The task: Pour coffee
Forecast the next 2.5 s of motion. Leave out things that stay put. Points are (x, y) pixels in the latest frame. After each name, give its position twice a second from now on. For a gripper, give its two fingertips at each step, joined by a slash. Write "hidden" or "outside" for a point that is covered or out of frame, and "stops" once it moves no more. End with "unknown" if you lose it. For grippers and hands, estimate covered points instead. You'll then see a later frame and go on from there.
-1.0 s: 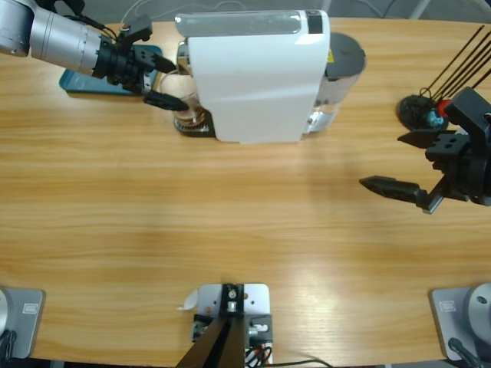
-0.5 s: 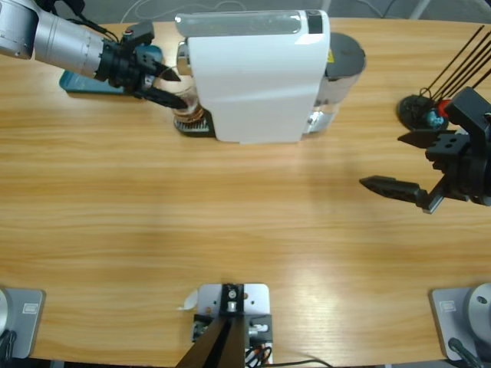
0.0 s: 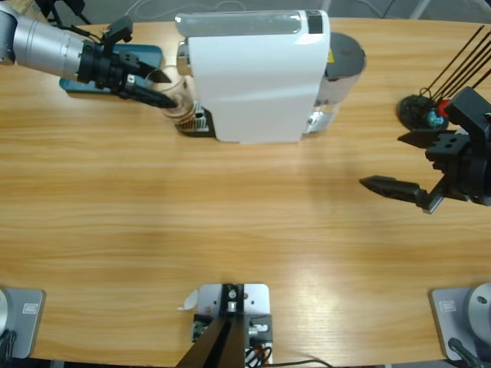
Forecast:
clear glass cup with coffee: (172, 96) (91, 57) (98, 55) stops
robot's left gripper: (161, 88)/(161, 88) (82, 53)/(82, 53) (81, 44)/(81, 44) (97, 49)/(97, 49) (76, 48)/(111, 55) (38, 33)/(81, 40)

